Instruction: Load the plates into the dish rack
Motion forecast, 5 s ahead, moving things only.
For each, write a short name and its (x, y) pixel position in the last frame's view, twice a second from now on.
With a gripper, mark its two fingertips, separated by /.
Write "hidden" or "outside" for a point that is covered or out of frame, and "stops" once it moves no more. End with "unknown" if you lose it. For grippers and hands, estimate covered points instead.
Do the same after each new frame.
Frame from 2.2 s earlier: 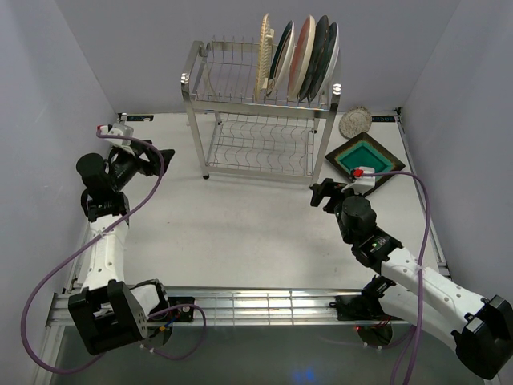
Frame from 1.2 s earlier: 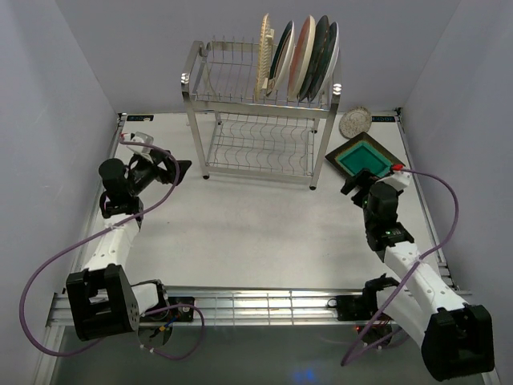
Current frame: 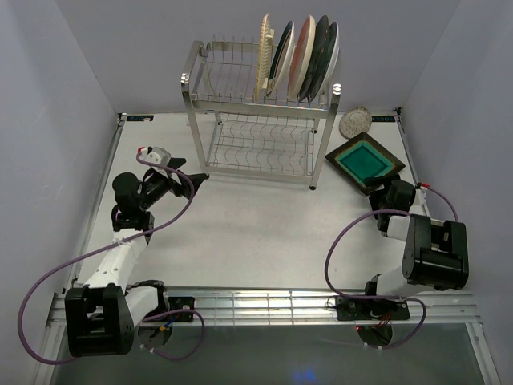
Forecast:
square green plate with dark rim: (365, 163) (365, 163) (368, 167) (375, 183) (374, 200) (368, 209) (361, 211) (357, 212) (355, 212) (338, 209) (320, 207)
left gripper: (186, 160)/(209, 175) (186, 160)/(209, 176) (197, 164)/(216, 182) (234, 182)/(245, 210) (281, 210)/(281, 240) (316, 211)/(313, 241) (338, 211)/(334, 235) (345, 216)/(341, 230) (344, 222)/(342, 226) (326, 218)/(325, 223) (307, 214)/(308, 219)
right gripper: (365, 181)/(370, 197) (366, 174)/(370, 189) (368, 186)/(370, 194) (375, 202)/(376, 209) (377, 217)/(379, 223) (372, 227)/(374, 232) (365, 229)/(367, 234) (362, 229)/(365, 234) (360, 229)/(364, 235) (362, 219)/(368, 228) (365, 209)/(373, 220)

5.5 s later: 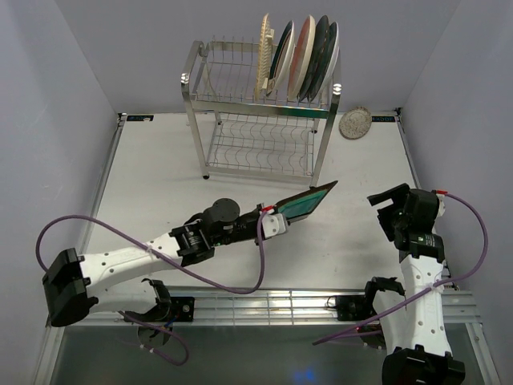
square green plate with dark rim: (301, 204) (258, 173) (213, 116) (224, 84) (251, 59) (217, 44) (195, 43) (194, 35) (204, 33) (223, 36) (241, 41)
left gripper: (287, 210)/(289, 215) (248, 187)/(251, 190) (208, 144)/(213, 146) (221, 110)/(227, 113) (247, 79)/(254, 82) (216, 50)/(223, 52) (191, 35)/(198, 38) (187, 23)/(194, 25) (195, 20)/(201, 23) (215, 25)/(221, 28) (235, 31)/(241, 33)
right gripper: (367, 197)/(378, 213) (364, 192)/(375, 207) (358, 192)/(370, 208) (356, 191)/(369, 207) (356, 190)/(368, 206) (356, 189)/(368, 206) (355, 188)/(367, 205) (354, 188)/(367, 205) stops

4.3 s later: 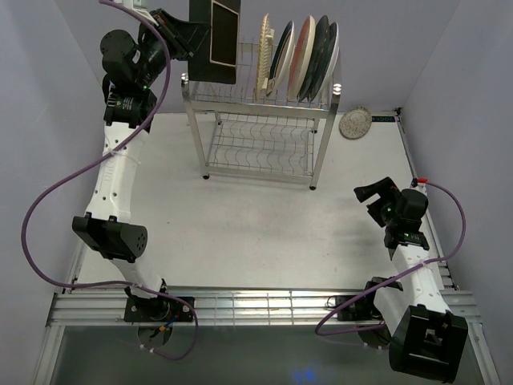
square green plate with dark rim: (214, 34) (240, 40) (241, 42) (247, 45) (251, 43) (252, 48) (253, 52) stops
left gripper: (204, 23)/(211, 26) (234, 30)/(240, 32) (236, 34)/(242, 36) (244, 38)/(250, 41) (247, 38)/(253, 40) (248, 44)/(254, 46) (223, 41)/(247, 46) (176, 63)/(214, 73) (171, 109)/(203, 119) (167, 151)/(194, 161) (177, 147)/(199, 155)
right gripper: (354, 189)/(366, 206) (353, 191)/(366, 208) (352, 192)/(366, 209) (352, 192)/(366, 209) (352, 193)/(365, 210) (352, 193)/(365, 210) (351, 194)/(364, 212) (345, 195)/(360, 215) (332, 184)/(340, 204) (320, 174)/(322, 193) (317, 167)/(322, 174)

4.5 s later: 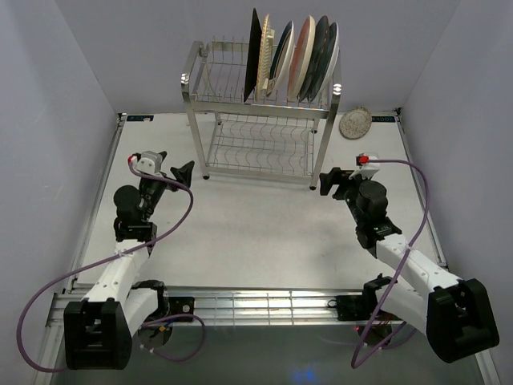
left gripper: (166, 152)/(194, 161) (177, 147)/(199, 155) (187, 143)/(204, 150) (191, 141)/(206, 147) (195, 139)/(207, 143) (194, 143)/(206, 146) (193, 148)/(205, 151) (187, 150)/(206, 158) (180, 155)/(206, 168) (180, 167)/(207, 180) (180, 168)/(207, 181)
right gripper: (321, 175)/(322, 194) (317, 167)/(322, 176) (313, 160)/(322, 158) (315, 157)/(324, 155) (316, 153)/(326, 152) (315, 153)/(326, 152) (315, 153)/(326, 152) (320, 161)/(326, 172) (336, 167)/(335, 188) (352, 159)/(356, 175) (360, 133)/(365, 148)

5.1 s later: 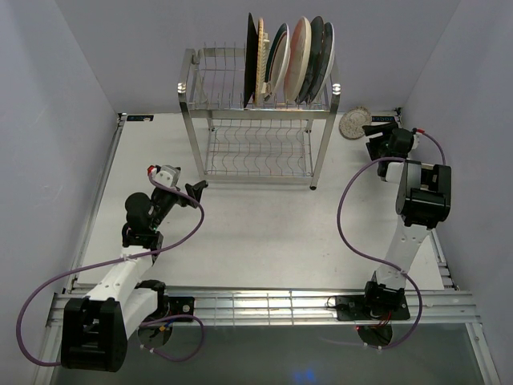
small speckled beige plate: (355, 123) (354, 122) (353, 121) (351, 120) (349, 118) (348, 118) (351, 125) (366, 139) (375, 145) (357, 153) (345, 159)
left gripper: (180, 168)/(207, 180) (179, 167)/(206, 180) (179, 167)/(205, 180) (178, 167)/(205, 180) (178, 167)/(205, 180) (178, 168)/(204, 181) (178, 169)/(205, 183) (193, 179)/(214, 201) (206, 184)/(222, 209) (224, 180)/(239, 209) (279, 208)/(284, 230)
right gripper: (362, 127)/(366, 143) (359, 122)/(363, 137) (355, 119)/(359, 131) (353, 120)/(356, 131) (351, 122)/(354, 130) (349, 124)/(351, 130) (351, 132)/(353, 137) (365, 147)/(367, 153) (376, 156)/(377, 162) (362, 165)/(364, 170) (352, 171)/(355, 176)

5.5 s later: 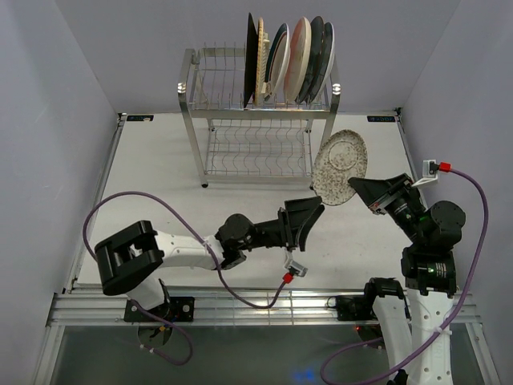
small speckled beige plate: (340, 168) (337, 176) (324, 172) (308, 166) (226, 142) (210, 94) (205, 62) (208, 59) (209, 64) (210, 69) (212, 75)
left gripper: (321, 197)/(325, 207) (339, 193)/(338, 198) (329, 188)/(327, 192) (314, 182)/(313, 187) (233, 158)/(238, 171) (218, 105)/(224, 121) (213, 63)/(217, 72) (213, 59)/(217, 64) (215, 61)/(219, 68) (216, 64)/(220, 72) (218, 67)/(222, 76)
right gripper: (348, 179)/(350, 184) (345, 187)/(349, 192) (347, 188)/(354, 194) (347, 188)/(360, 197) (348, 188)/(359, 199) (347, 192)/(359, 201) (346, 196)/(360, 202) (344, 200)/(360, 201) stops

